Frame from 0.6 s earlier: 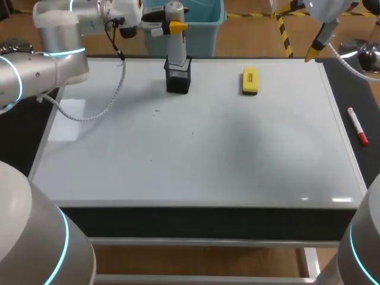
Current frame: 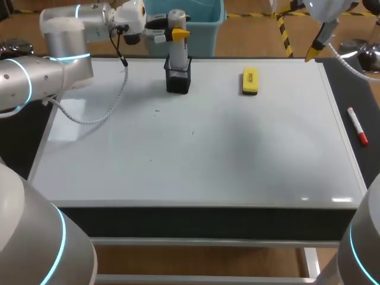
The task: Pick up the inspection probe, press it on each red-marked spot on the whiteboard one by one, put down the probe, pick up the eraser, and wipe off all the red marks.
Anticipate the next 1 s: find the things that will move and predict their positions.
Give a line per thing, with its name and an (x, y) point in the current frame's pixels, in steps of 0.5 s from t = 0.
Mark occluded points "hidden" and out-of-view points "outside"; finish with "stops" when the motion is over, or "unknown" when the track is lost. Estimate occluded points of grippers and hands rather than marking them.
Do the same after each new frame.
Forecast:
gray cylindrical inspection probe: (178, 42) (179, 49) (178, 56)
robot's left gripper: (185, 24) (186, 32) (186, 39)

